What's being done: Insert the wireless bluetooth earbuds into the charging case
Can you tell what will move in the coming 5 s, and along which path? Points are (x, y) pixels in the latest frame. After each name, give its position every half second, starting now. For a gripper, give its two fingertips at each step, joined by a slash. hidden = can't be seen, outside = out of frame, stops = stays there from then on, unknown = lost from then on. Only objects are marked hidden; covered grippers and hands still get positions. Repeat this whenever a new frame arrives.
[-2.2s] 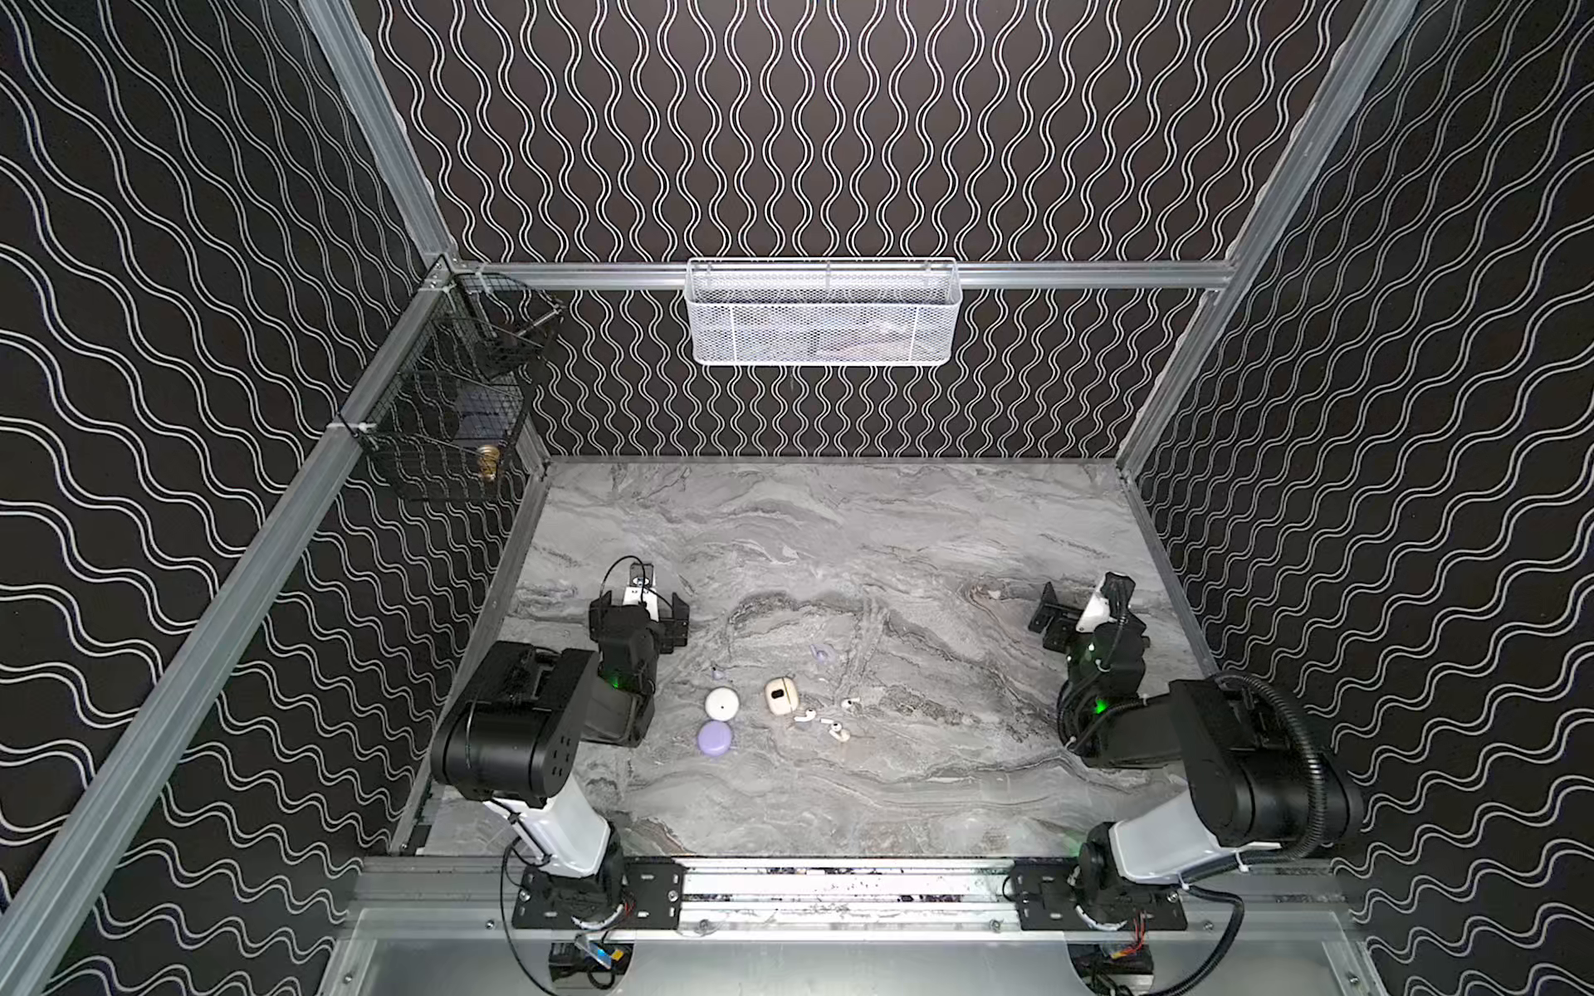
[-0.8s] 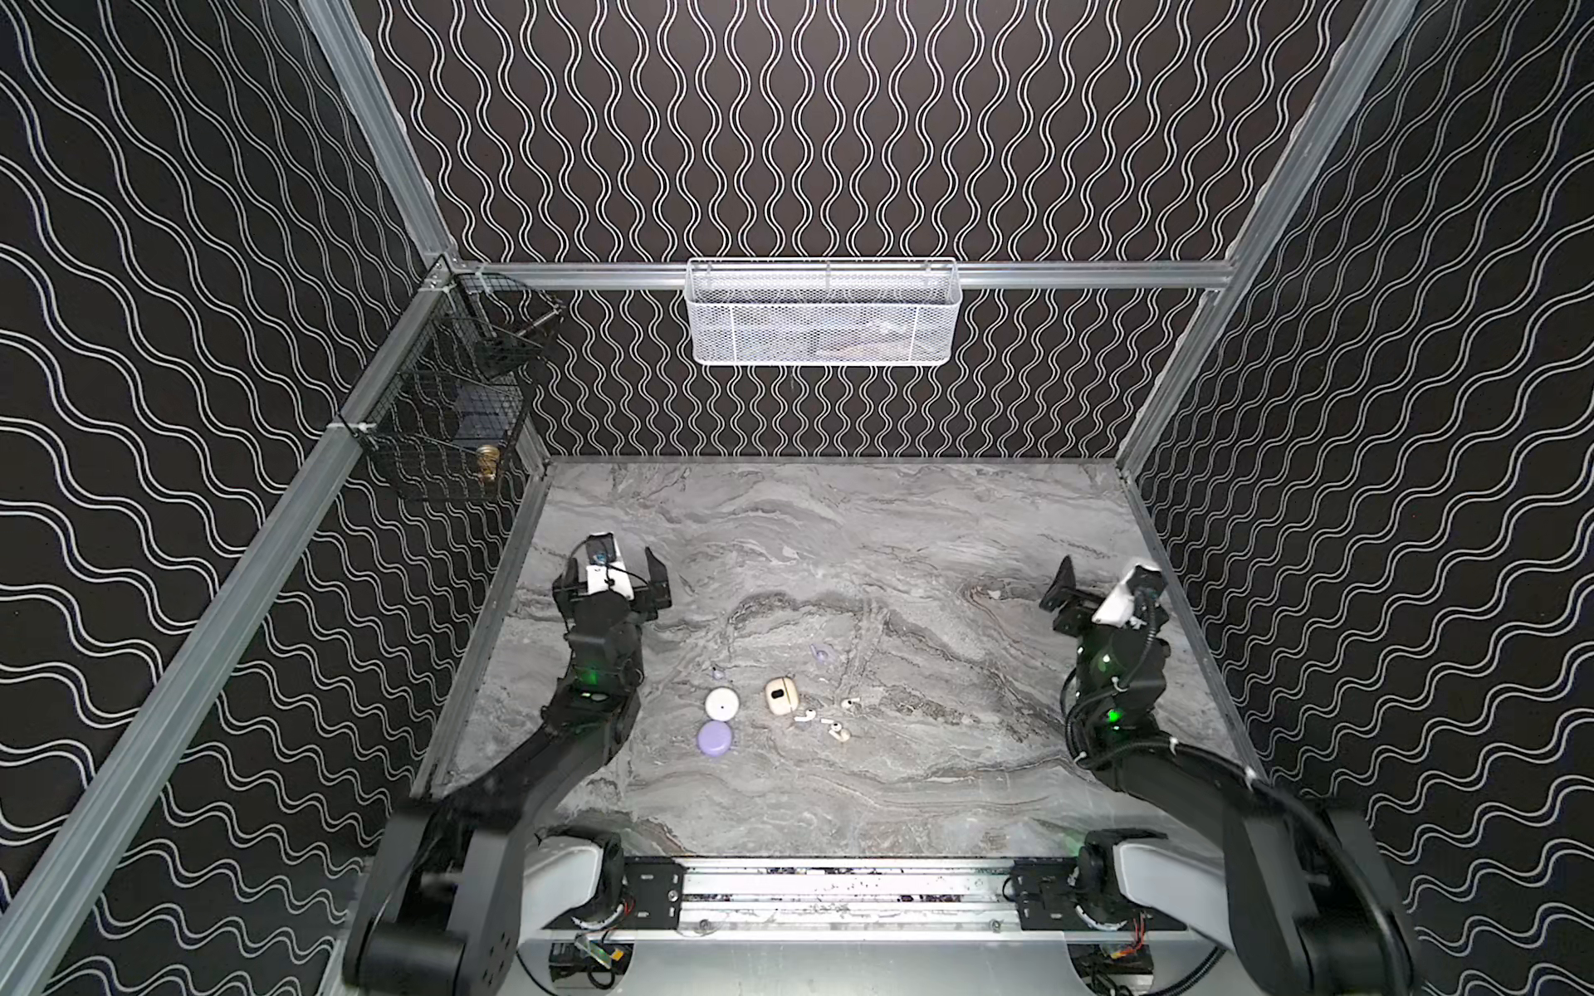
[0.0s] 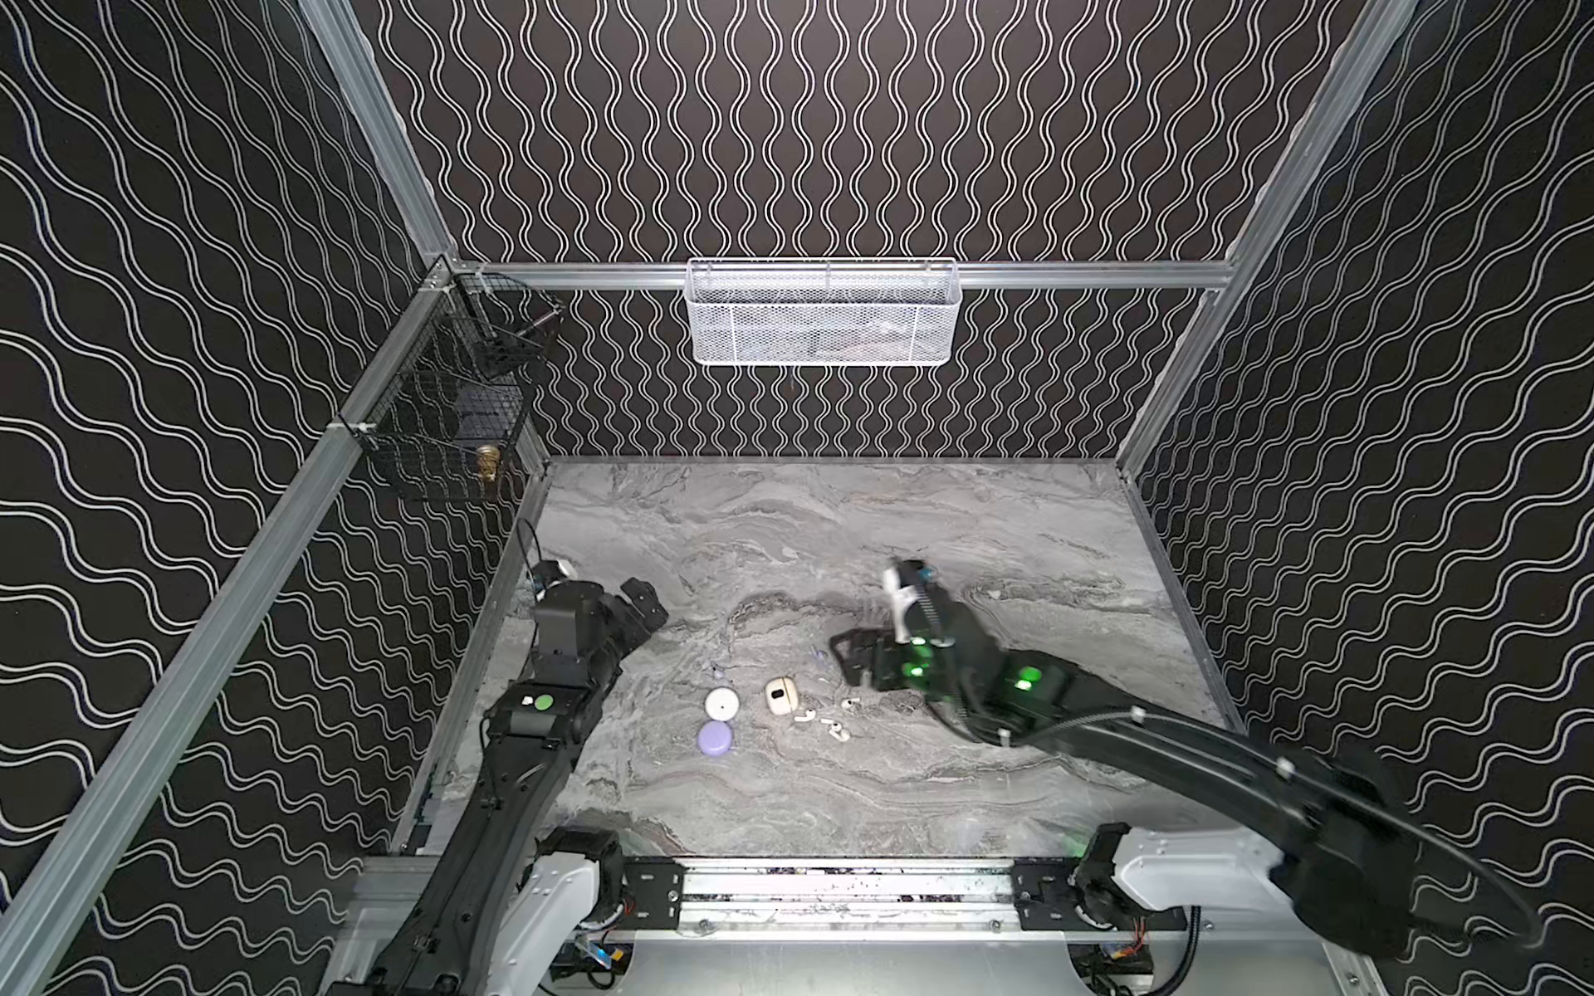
cream charging case: (782, 695) hidden hidden hidden hidden hidden hidden hidden hidden hidden (787, 545)
robot's left gripper: (599, 626)/(648, 587) (607, 630)/(655, 597) (605, 626)/(652, 592) (600, 625)/(648, 591) (599, 625)/(647, 591) (599, 626)/(648, 591) (599, 626)/(648, 591) (599, 626)/(648, 591) (597, 603)/(646, 565) (619, 533)/(674, 519) (689, 524)/(733, 522)
robot's right gripper: (833, 640)/(886, 634) (761, 694)/(808, 679) (760, 706)/(800, 690) (772, 711)/(806, 696) (767, 704)/(797, 691) (770, 697)/(804, 683) (771, 691)/(797, 681) (765, 689)/(794, 677) (788, 687)/(811, 675) (786, 615)/(807, 591) (763, 563)/(781, 537)

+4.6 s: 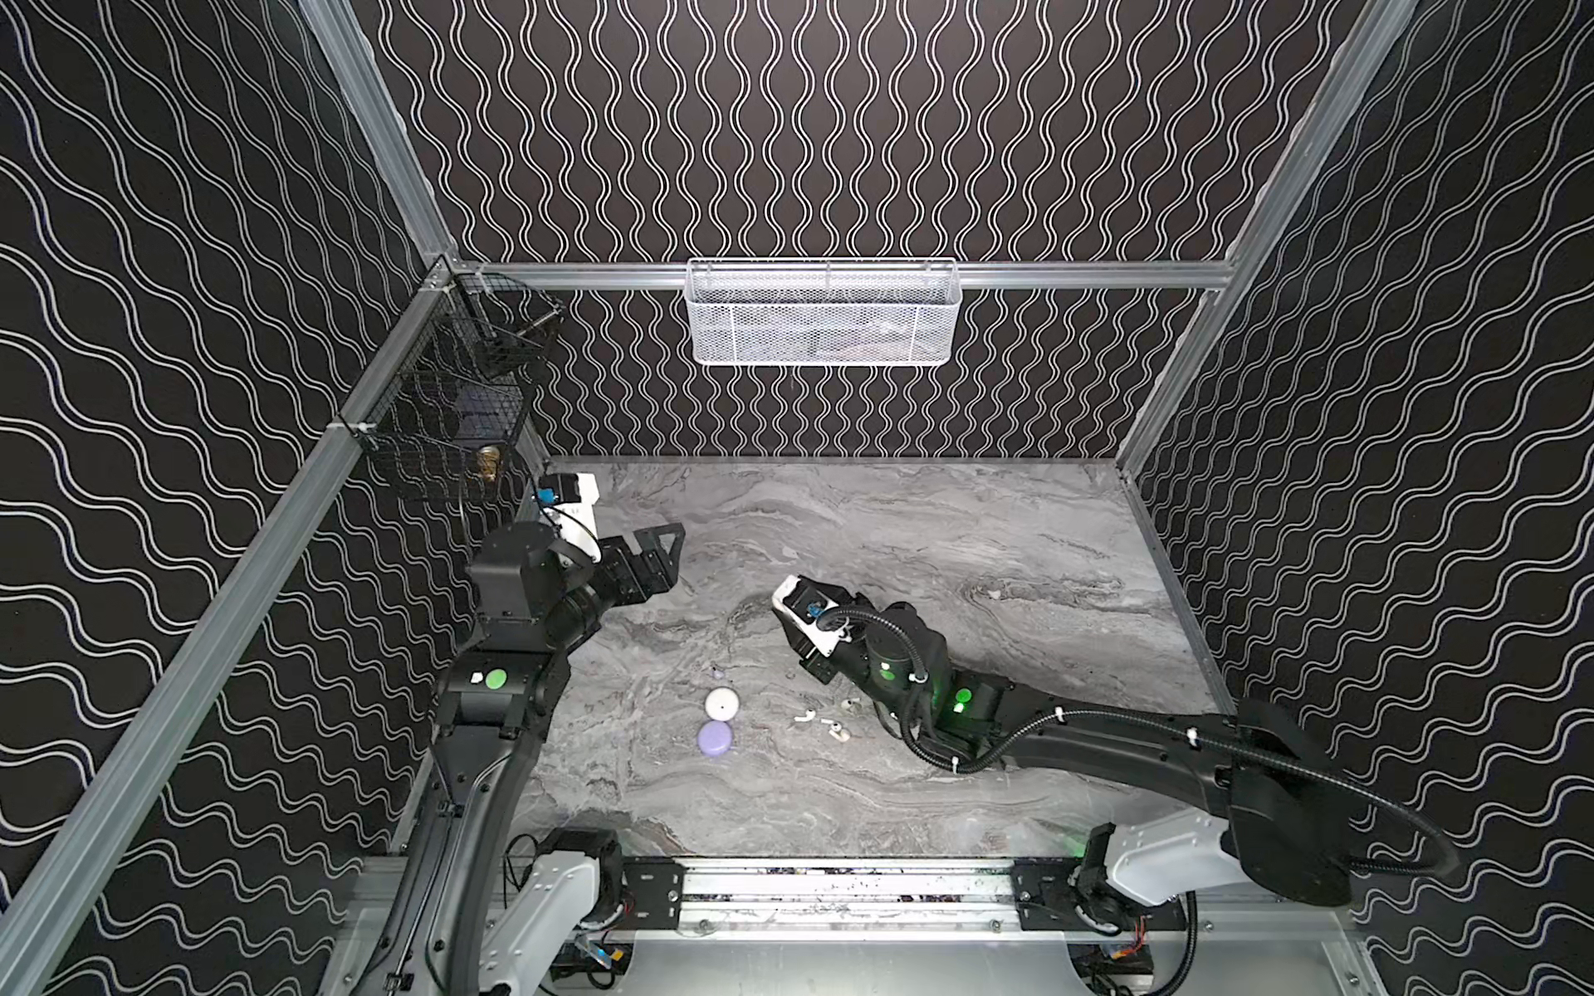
cream charging case: hidden (787, 545) (782, 555) (777, 558) (776, 556) (775, 554) (775, 553) (775, 553) (772, 569) (783, 634) (791, 675)
robot's left gripper: (626, 539)/(680, 527) (689, 529)/(734, 529) (731, 557)/(766, 565) (753, 566)/(778, 575) (762, 570)/(780, 576) (763, 566)/(777, 571) (766, 563)/(781, 569) (767, 562)/(776, 565) (767, 571)/(775, 576) (777, 632)/(783, 644) (789, 669)/(792, 683)
robot's right gripper: (776, 607)/(797, 581) (770, 554)/(788, 529) (765, 568)/(781, 539) (761, 577)/(775, 546) (759, 577)/(773, 546) (757, 573)/(770, 542) (755, 573)/(768, 542) (754, 571)/(768, 541) (770, 609)/(807, 539) (835, 646)/(870, 585) (815, 682)/(836, 623)

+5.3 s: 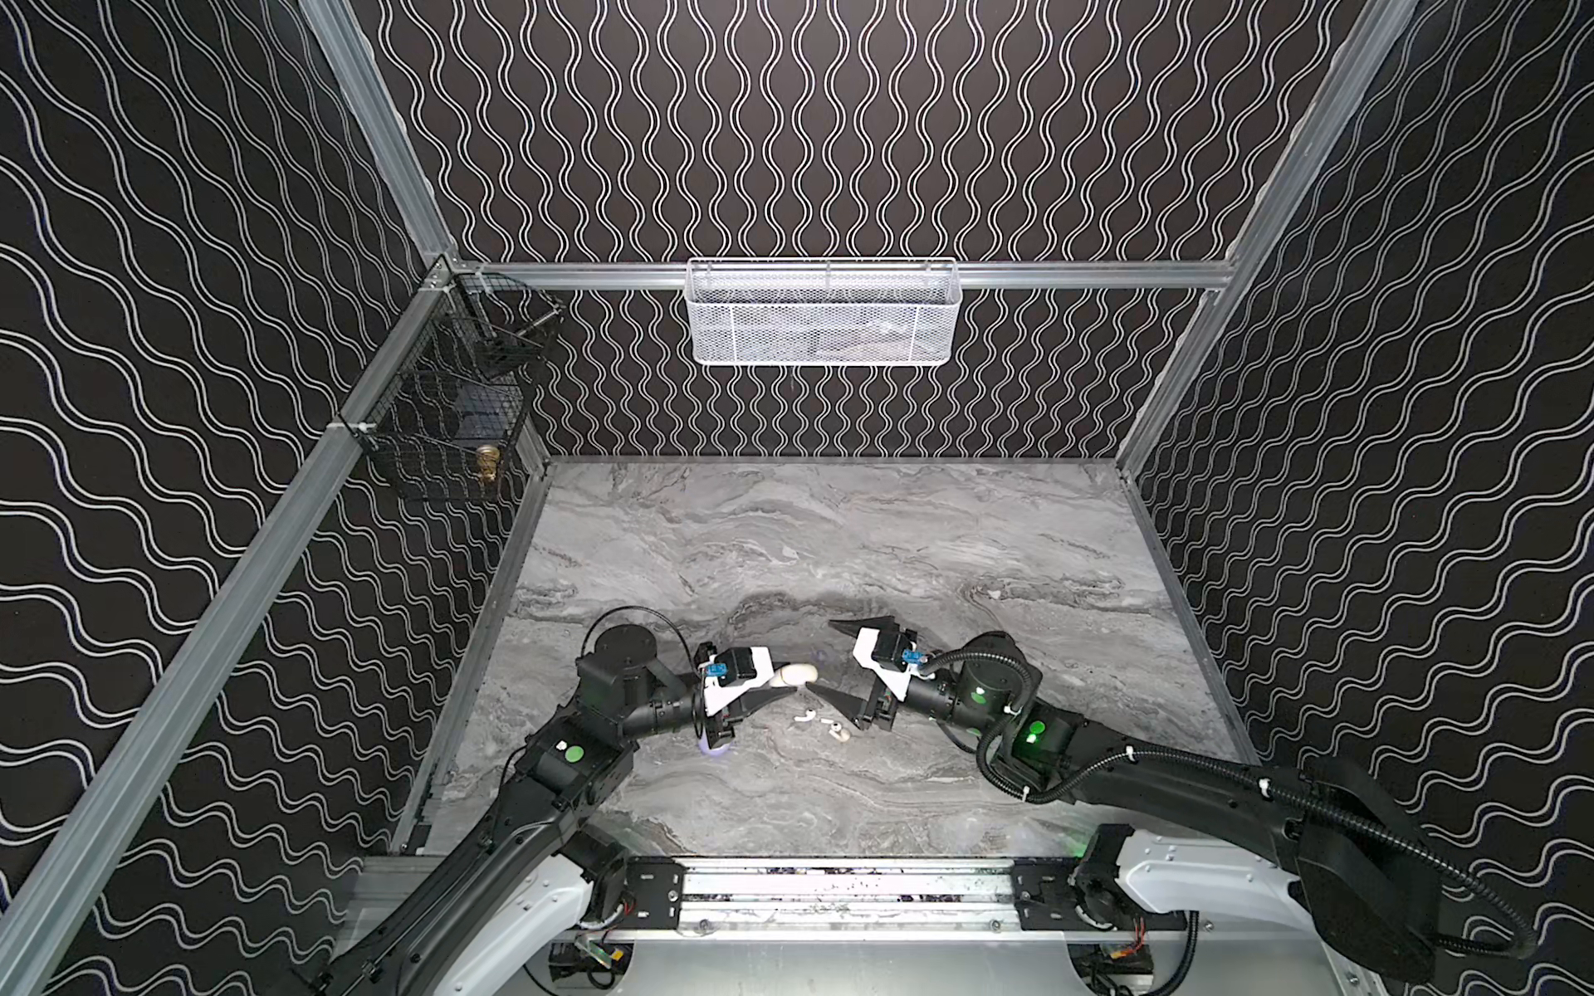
cream charging case: (794, 675) (794, 670) (796, 670) (796, 667) (809, 667) (809, 668) (810, 668) (812, 665) (818, 658) (823, 642) (814, 621)
robot's left gripper: (789, 672)/(793, 686) (789, 671)/(793, 685) (790, 680)/(793, 695) (791, 663)/(796, 677) (805, 664)/(808, 679) (807, 667)/(810, 682) (806, 664)/(810, 679) (808, 665)/(811, 680) (810, 675)/(813, 690) (826, 646)/(829, 658) (814, 616)/(819, 627)
robot's right gripper: (809, 680)/(830, 623) (811, 668)/(834, 616) (822, 647)/(852, 595) (832, 642)/(866, 595) (810, 685)/(836, 634) (821, 683)/(848, 633) (818, 674)/(843, 628) (824, 670)/(847, 629) (827, 652)/(851, 620) (829, 635)/(856, 603) (856, 602)/(890, 579)

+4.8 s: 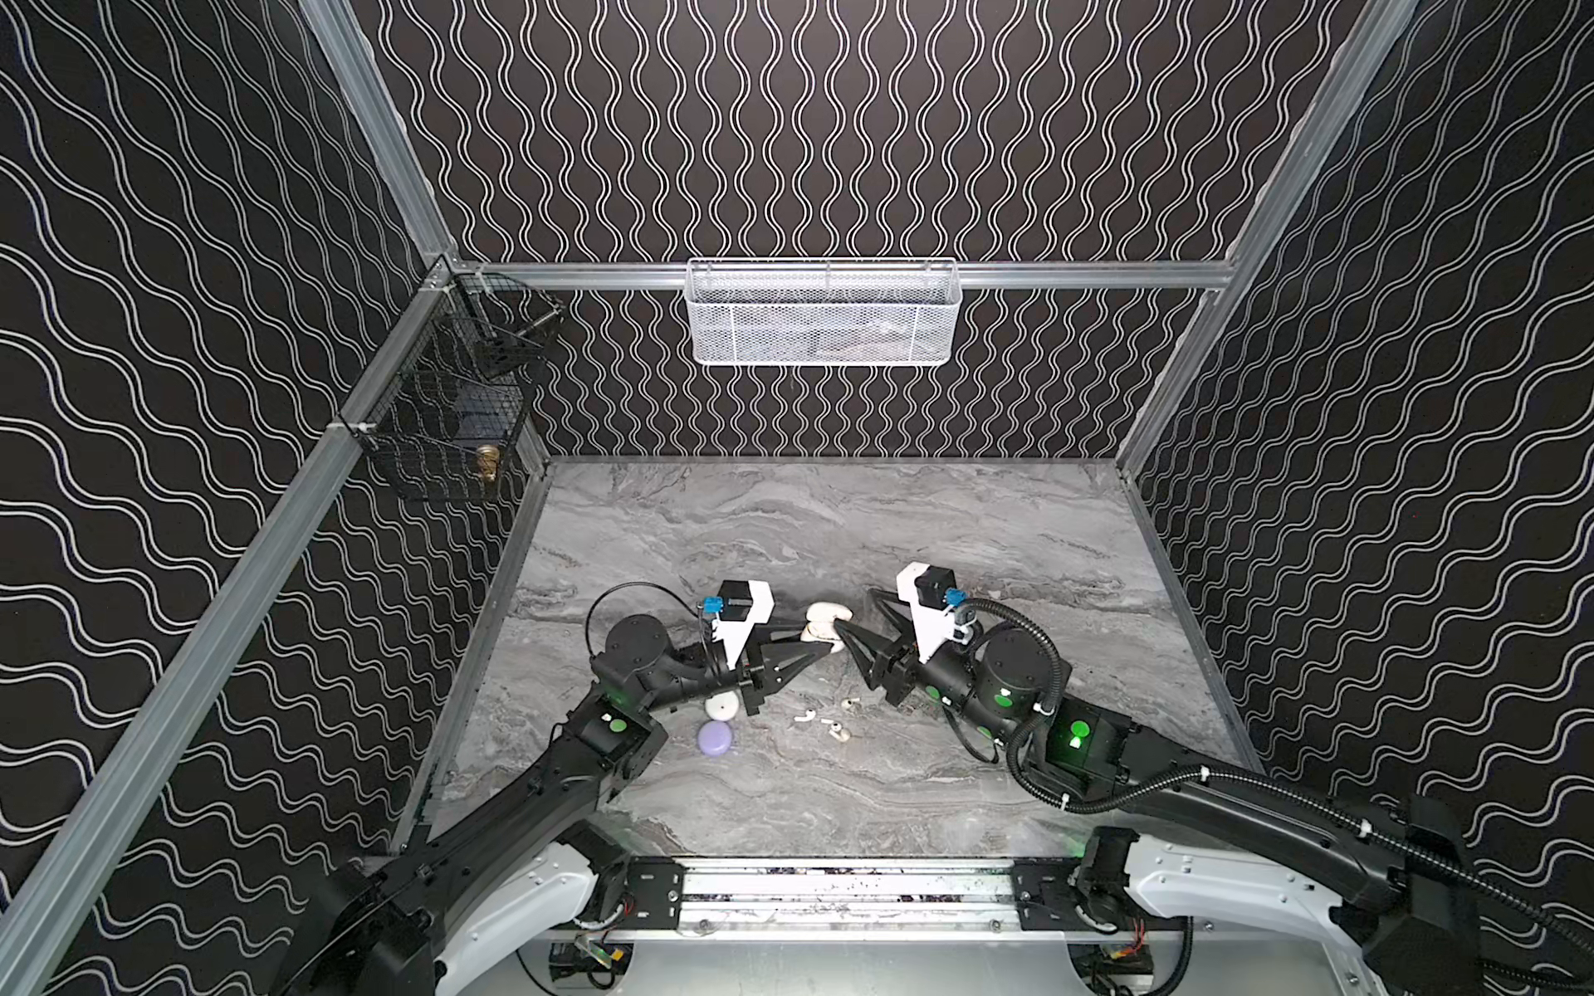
cream charging case: (824, 622) (792, 618) (784, 620) (776, 622) (772, 622) stops
robot's left gripper: (822, 630)/(827, 642) (792, 625)/(800, 632) (789, 641)/(797, 649) (774, 630)/(783, 638) (770, 630)/(779, 638) stops
robot's right gripper: (837, 619)/(869, 591) (902, 615)/(935, 607) (848, 685)/(883, 677) (819, 694)/(854, 683) (824, 707)/(855, 695) (829, 709)/(853, 700) (820, 704)/(843, 694) (832, 704)/(848, 698) (833, 705)/(852, 698) (832, 706)/(845, 701) (835, 693)/(843, 691)

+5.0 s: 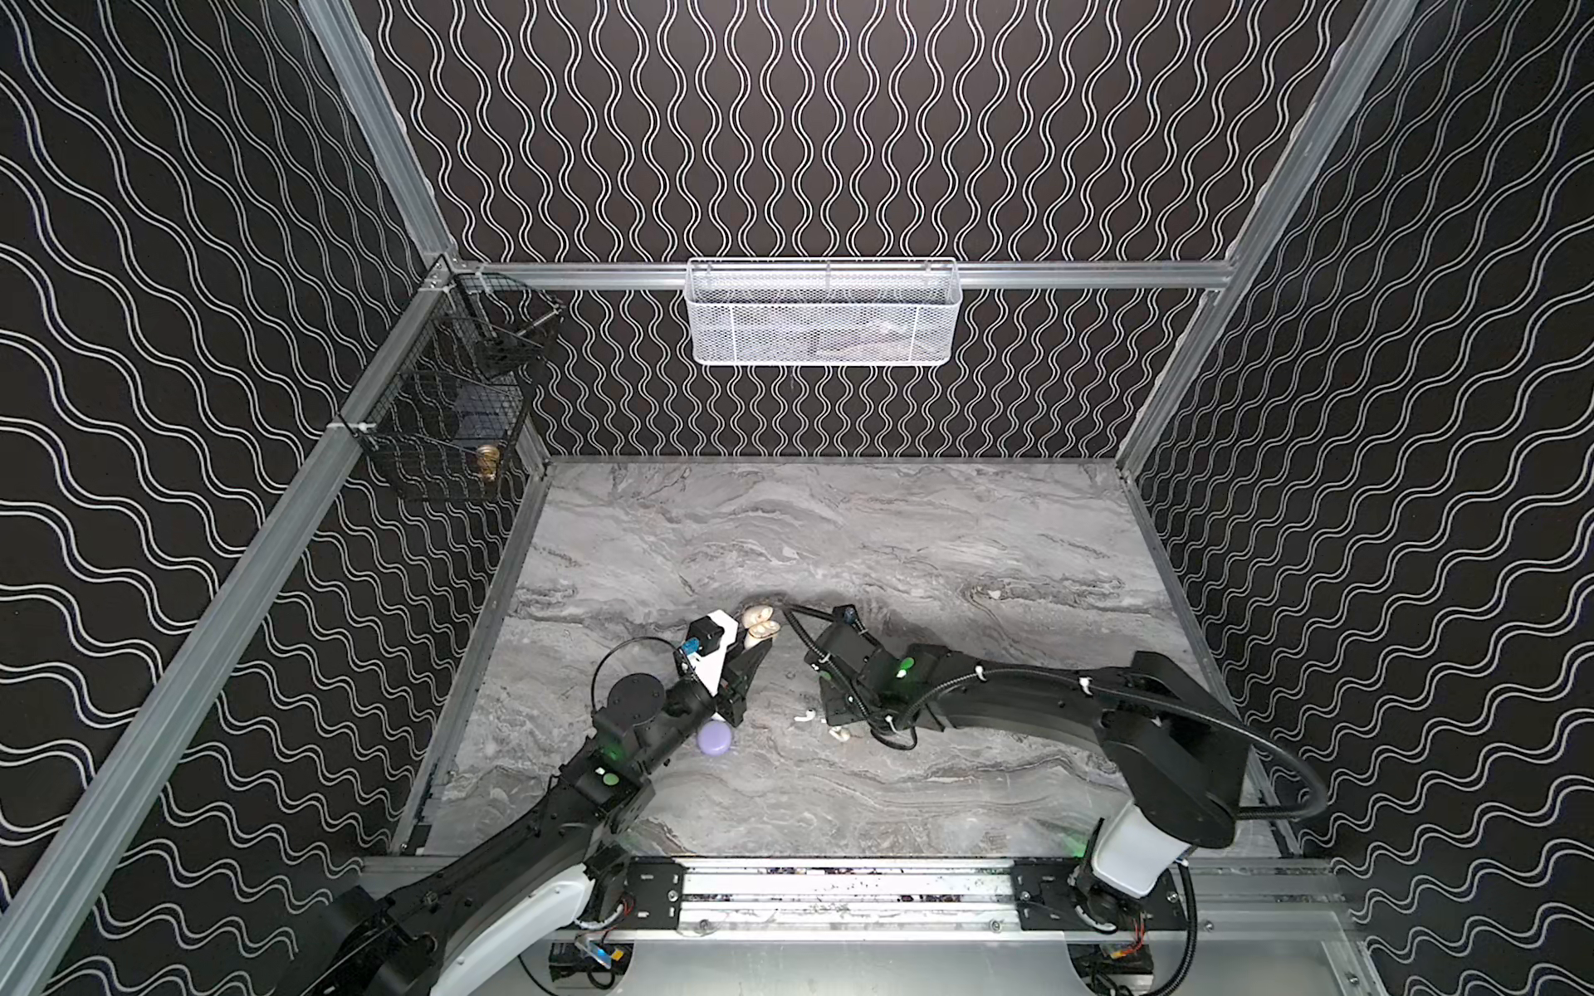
cream charging case: (760, 625) (770, 635) (780, 650) (790, 659) stops
cream earbud: hidden hidden (797, 640) (800, 656) (802, 664) (799, 665) (796, 665) (789, 664) stops
robot's left gripper: (759, 632)/(768, 640) (768, 643)/(776, 652) (779, 656)/(786, 668) (790, 666)/(795, 679) stops
robot's right gripper: (835, 690)/(843, 688) (849, 633)/(855, 632) (798, 639)/(804, 634) (804, 660)/(808, 653) (809, 663)/(813, 657) (814, 667)/(818, 660) (815, 662)/(820, 655) (787, 669)/(791, 661) (778, 668)/(782, 660) (786, 676)/(790, 668) (791, 685)/(795, 677)

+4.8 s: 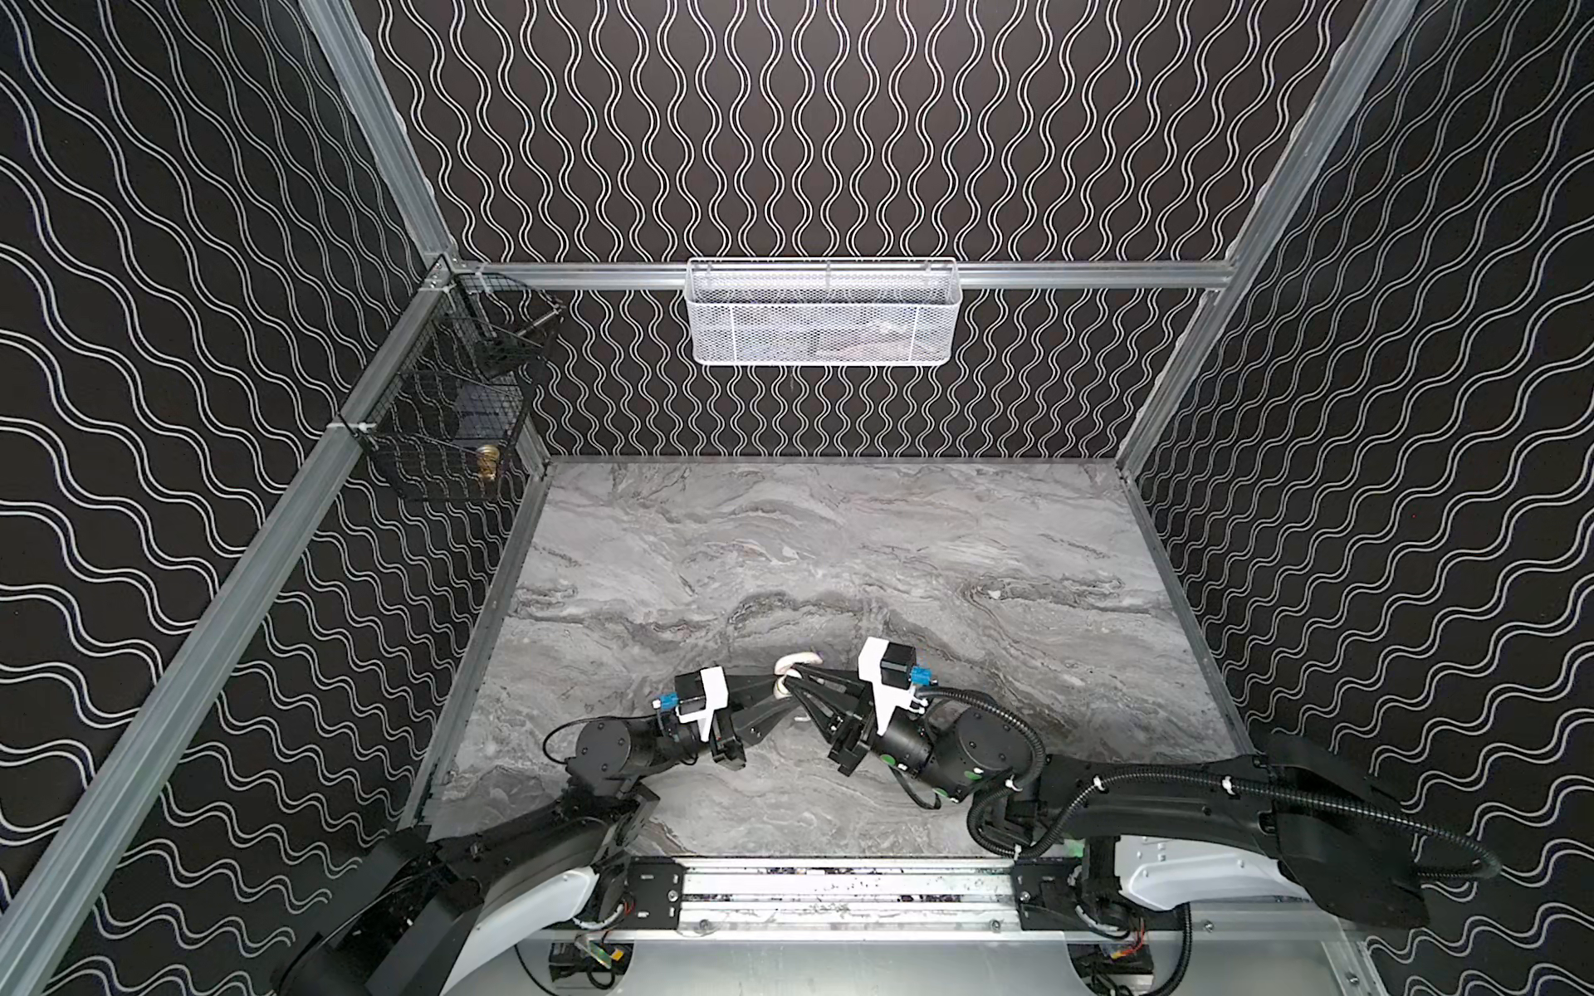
cream charging case: (797, 672) (792, 665) (792, 667) (792, 667) (792, 668) (791, 667) (783, 652) (772, 641) stops
robot's left gripper: (795, 678)/(799, 692) (792, 672)/(797, 685) (793, 673)/(797, 687) (793, 675)/(798, 689) (792, 675)/(797, 689) (791, 676)/(796, 690) (783, 659)/(789, 672) (769, 647)/(777, 658) stops
robot's right gripper: (788, 680)/(792, 672) (783, 676)/(787, 669) (780, 691)/(795, 665) (789, 687)/(807, 660) (796, 678)/(807, 663) (807, 689)/(821, 667) (829, 663)/(844, 652) (834, 735)/(855, 727) (833, 740)/(857, 733) (856, 727)/(880, 723) (859, 725)/(884, 721)

